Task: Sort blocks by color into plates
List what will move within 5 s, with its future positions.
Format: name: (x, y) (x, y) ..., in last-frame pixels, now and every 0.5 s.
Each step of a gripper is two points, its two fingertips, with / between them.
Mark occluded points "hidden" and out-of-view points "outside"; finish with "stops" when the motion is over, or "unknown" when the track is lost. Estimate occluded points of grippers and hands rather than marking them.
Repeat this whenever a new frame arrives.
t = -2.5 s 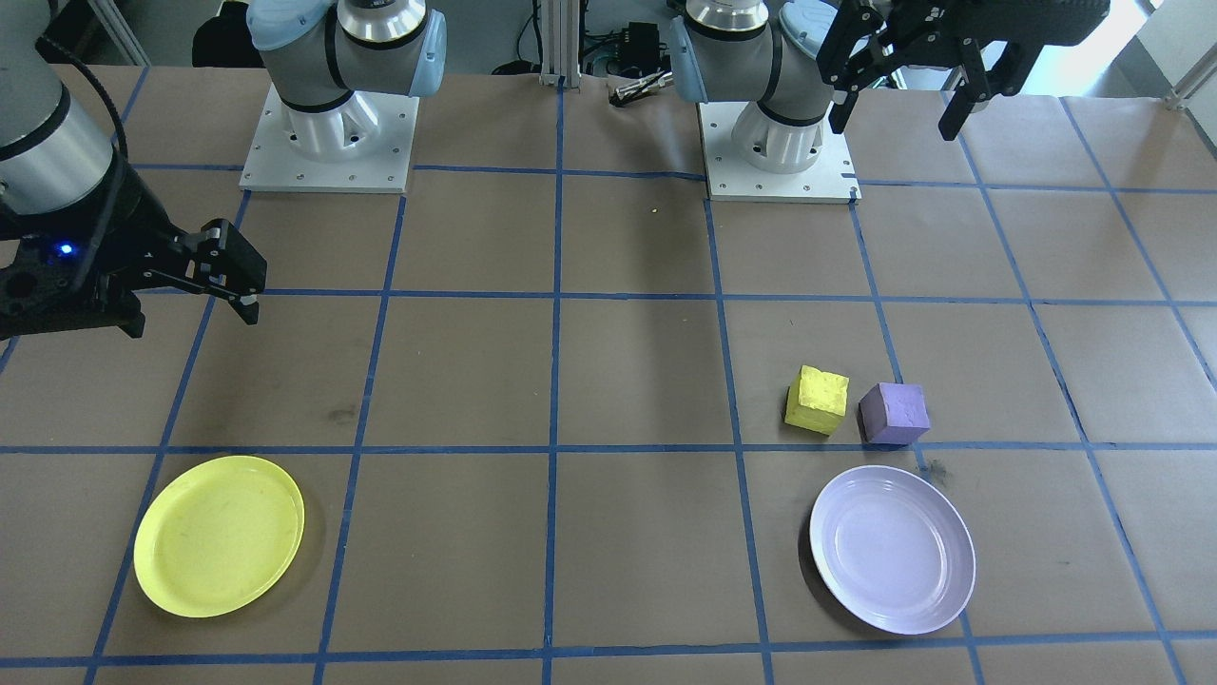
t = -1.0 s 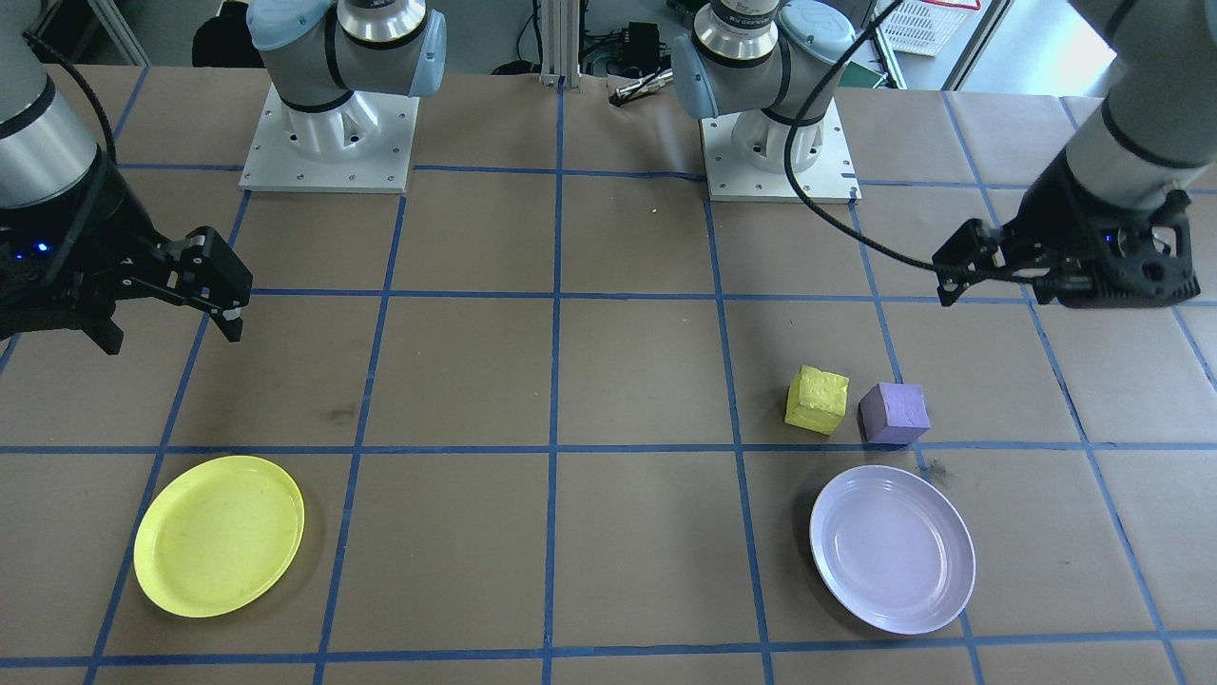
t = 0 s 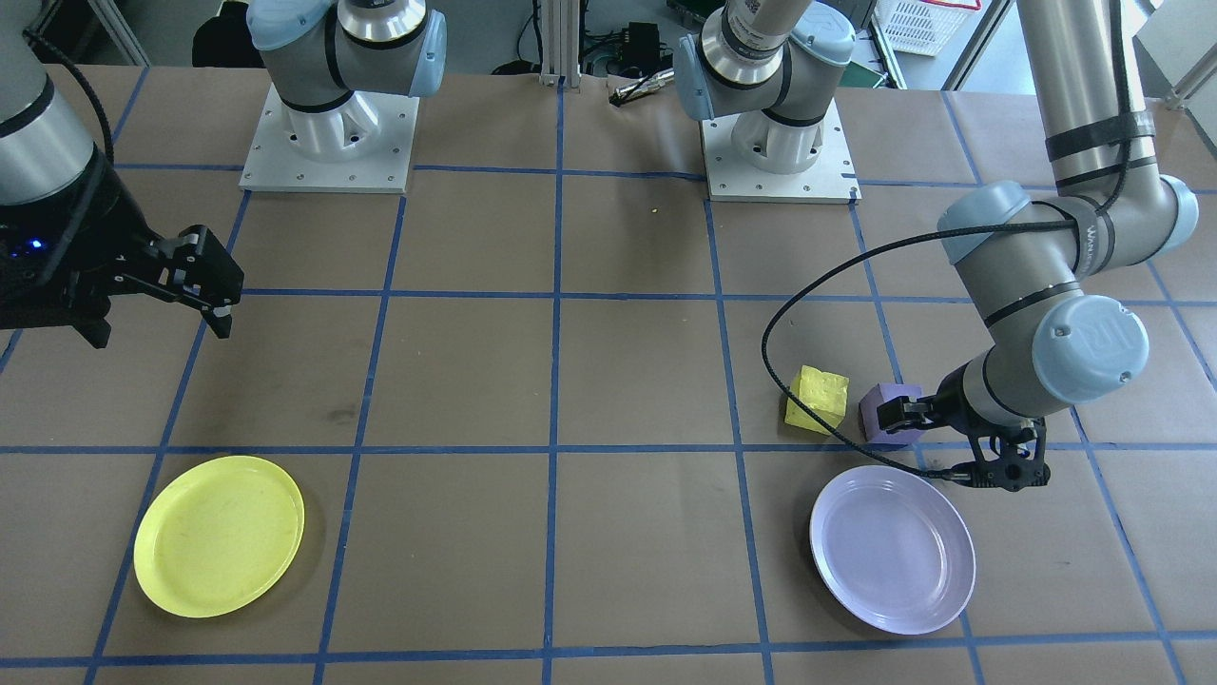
robot's left gripper: (965, 425)/(893, 428) (957, 426)/(888, 426) (972, 417)/(906, 421) (965, 394)/(900, 396) (982, 391)/(916, 390) (979, 397)/(908, 381) (947, 403)/(882, 381) (941, 411)/(878, 390) (931, 421)/(868, 400) (909, 419)/(877, 409) (904, 412)/(899, 410)

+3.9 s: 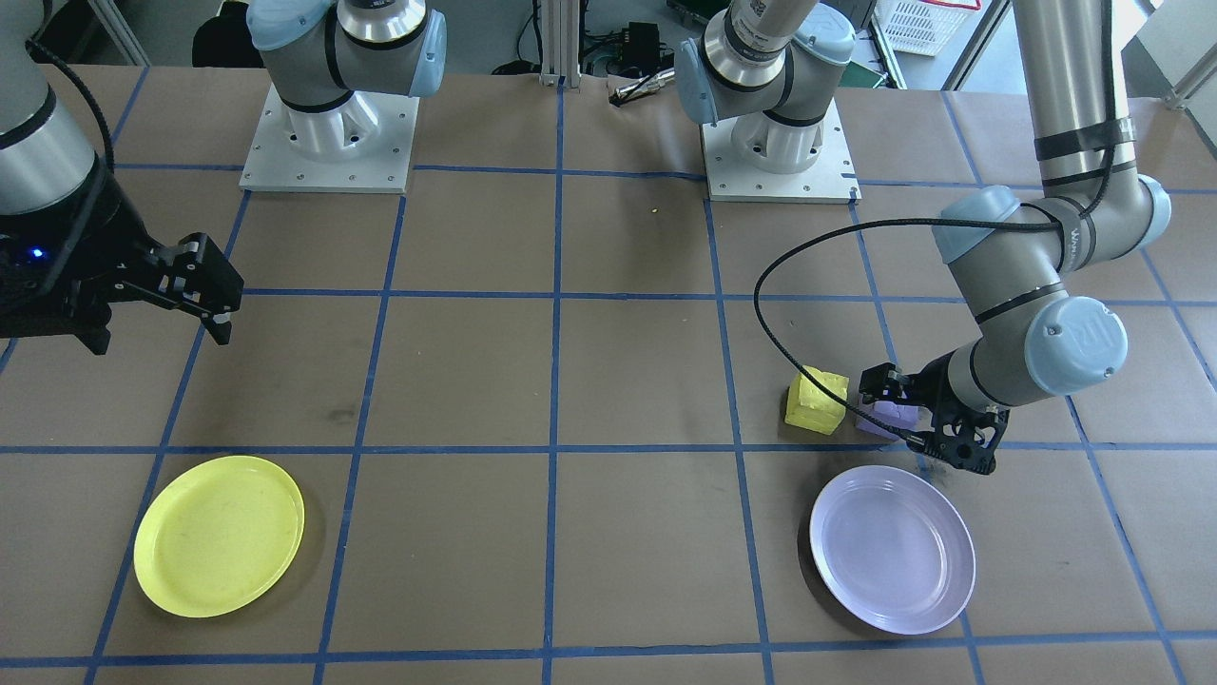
purple block: (888, 407) (893, 401) (898, 394) (906, 390) (957, 424) (946, 463) (922, 502) (907, 533) (907, 548) (907, 561) (907, 561)
robot's left gripper: (934, 421)/(870, 400) (909, 420)/(873, 408) (905, 413)/(898, 411) (904, 391)/(903, 390) (966, 425)/(963, 425) (926, 477)/(921, 478) (930, 512)/(892, 518) (951, 534)/(881, 544) (958, 528)/(883, 535) (915, 473)/(838, 456) (869, 428)/(803, 396)

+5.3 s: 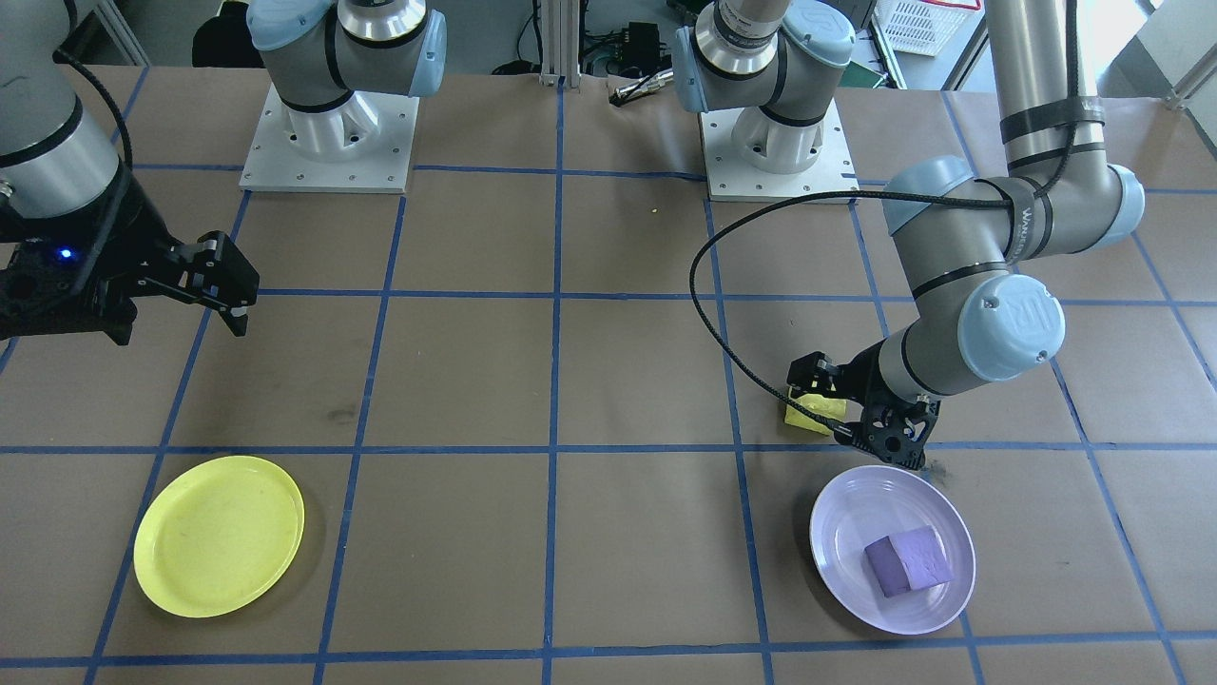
yellow block: (816, 400) (816, 402) (815, 401) (811, 392) (762, 382) (624, 369) (560, 368) (497, 368) (473, 368) stops
robot's left gripper: (862, 418)/(797, 394) (849, 412)/(787, 394) (827, 407)/(782, 393) (805, 399)/(805, 399) (786, 384)/(786, 384) (601, 365)/(601, 365) (484, 359)/(484, 359) (474, 367)/(467, 367) (505, 370)/(442, 367) (493, 389)/(425, 383) (497, 391)/(425, 383)

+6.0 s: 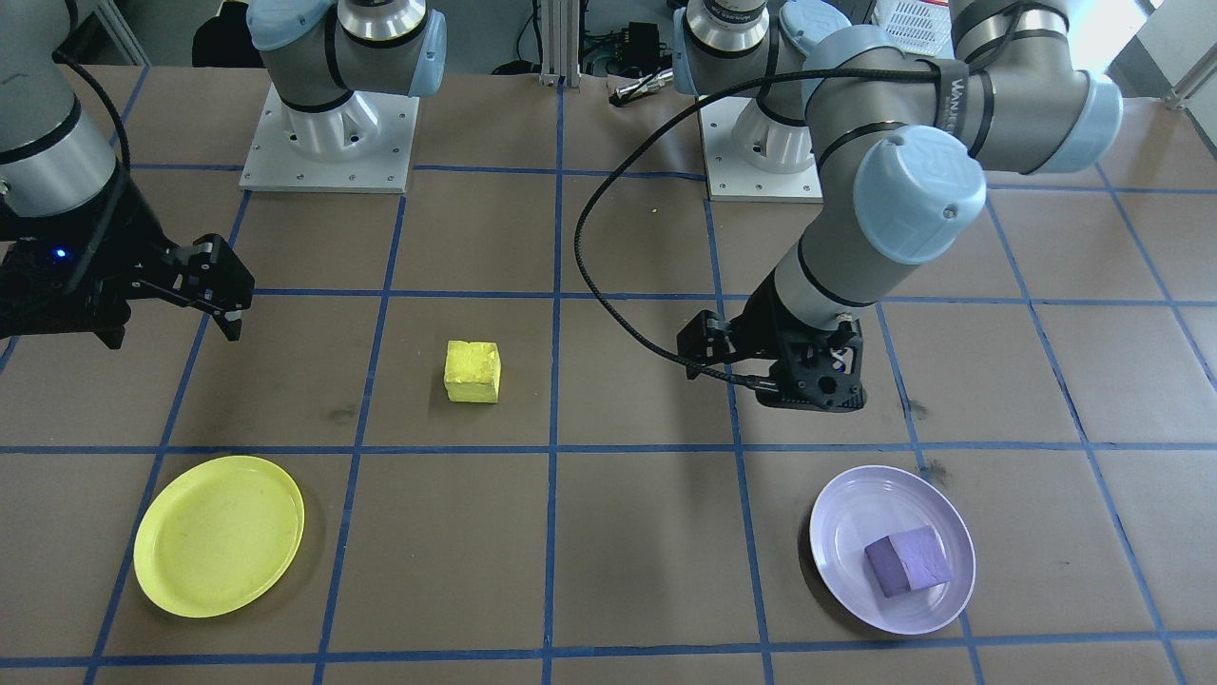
robot's left gripper: (795, 366)/(716, 362) (873, 265)/(779, 260) (900, 212)/(800, 207) (908, 196)/(807, 191) (912, 184)/(809, 179) (916, 166)/(812, 161) stops
robot's right gripper: (233, 336)/(124, 343) (277, 341)/(173, 353) (332, 351)/(235, 368) (363, 361)/(268, 380) (401, 383)/(312, 400) (443, 379)/(362, 389) (470, 359)/(395, 365) (499, 346)/(427, 354) (500, 345)/(431, 352) (503, 363)/(438, 370) (472, 370)/(472, 370)

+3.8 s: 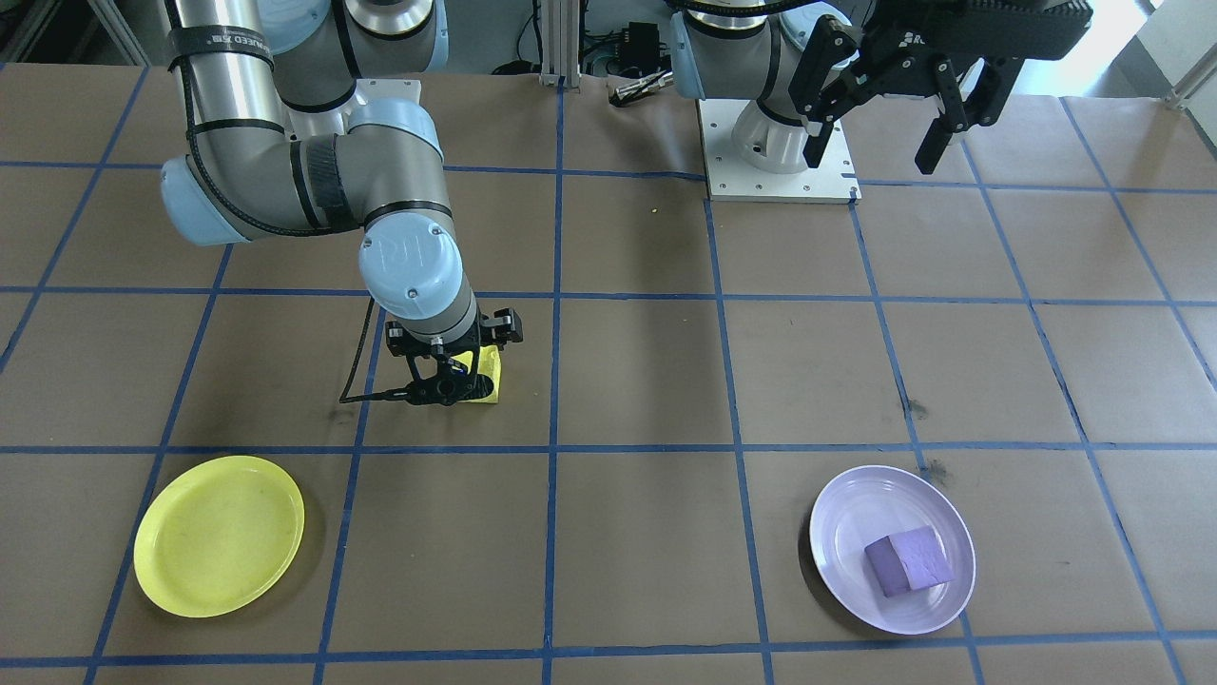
yellow block: (472, 371) (472, 374) (472, 377) (469, 384) (459, 402) (439, 425) (310, 497) (228, 539) (227, 537) (223, 544) (221, 548)
robot's right gripper: (499, 343)/(430, 351) (503, 357)/(435, 365) (476, 369)/(469, 370) (472, 373)/(472, 373) (467, 394)/(467, 394) (378, 448)/(378, 448) (259, 516)/(259, 516) (225, 530)/(225, 530) (247, 512)/(210, 525) (257, 502)/(174, 530) (238, 502)/(147, 530)

